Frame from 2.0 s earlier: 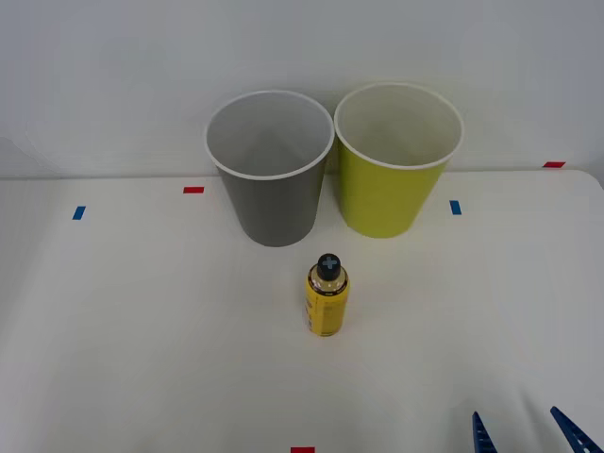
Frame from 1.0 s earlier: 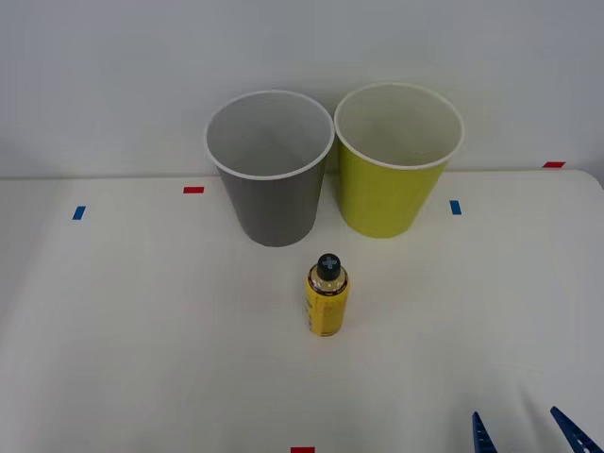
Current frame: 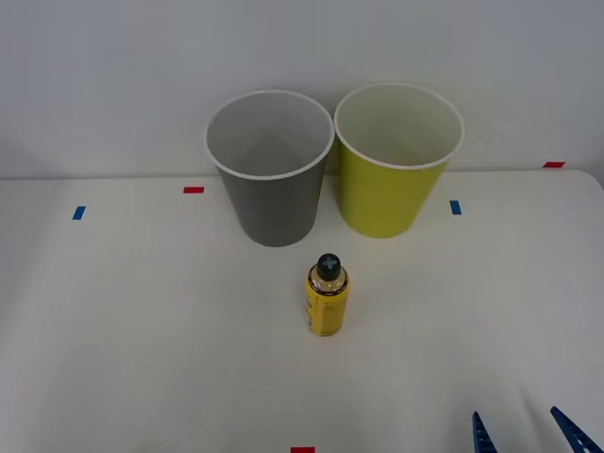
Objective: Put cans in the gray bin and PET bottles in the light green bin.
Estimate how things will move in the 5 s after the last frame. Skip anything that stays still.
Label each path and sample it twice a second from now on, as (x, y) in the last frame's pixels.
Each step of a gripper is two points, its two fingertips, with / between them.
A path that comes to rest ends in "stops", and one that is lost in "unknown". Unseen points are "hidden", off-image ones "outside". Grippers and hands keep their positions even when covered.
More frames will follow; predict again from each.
robot's left gripper: outside outside outside (145, 447)/(70, 433) (211, 406)/(147, 377) (253, 384)/(192, 349) (272, 353)/(216, 319) (299, 335)/(245, 301) (322, 321)/(269, 286) (348, 312)/(295, 278) (370, 302)/(315, 268)

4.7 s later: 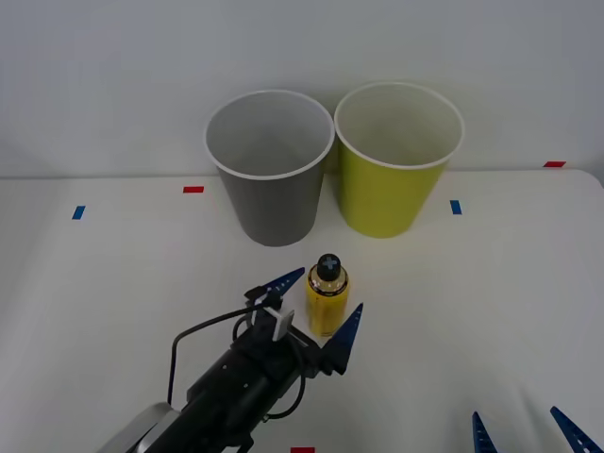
yellow bottle with black cap: (327, 298) (327, 298) (331, 300) (324, 284) (299, 255) (261, 225) (243, 204) (233, 152) (271, 100) (329, 71) (384, 55)
robot's left gripper: (359, 307)/(306, 272) (375, 299)/(321, 265) (372, 289)/(332, 265) (349, 274)/(338, 268) (320, 243)/(310, 238) (271, 202)/(259, 198) (262, 192)/(249, 187) (247, 134)/(232, 128) (287, 73)/(272, 67) (359, 49)/(345, 43) (410, 34)/(396, 28)

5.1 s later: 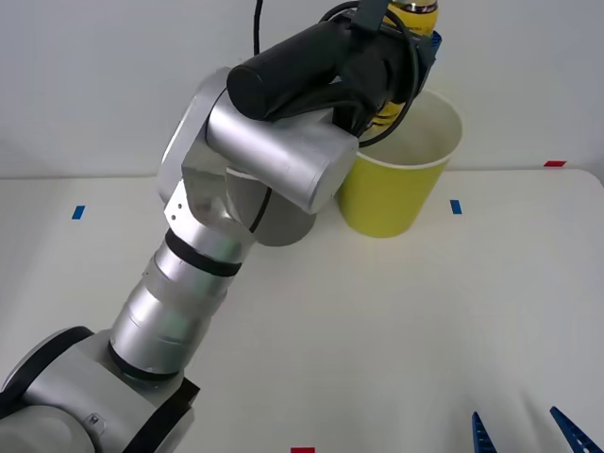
yellow bottle with black cap: (399, 51) (410, 48) (410, 61) hidden hidden (390, 188) stops
robot's left gripper: (424, 31)/(409, 26) (437, 30)/(423, 26) (433, 40)/(414, 34) (462, 50)/(393, 30) (456, 68)/(382, 48) (366, 132)/(299, 110) (302, 202)/(236, 180) (278, 234)/(214, 208) (237, 307)/(175, 286) (217, 366)/(152, 348) (194, 406)/(127, 391)

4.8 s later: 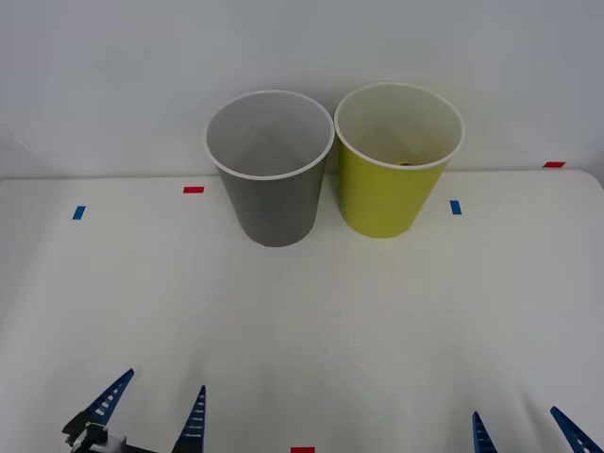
robot's left gripper: (199, 392)/(133, 376) (196, 425)/(128, 410) (196, 430)/(128, 415) stops

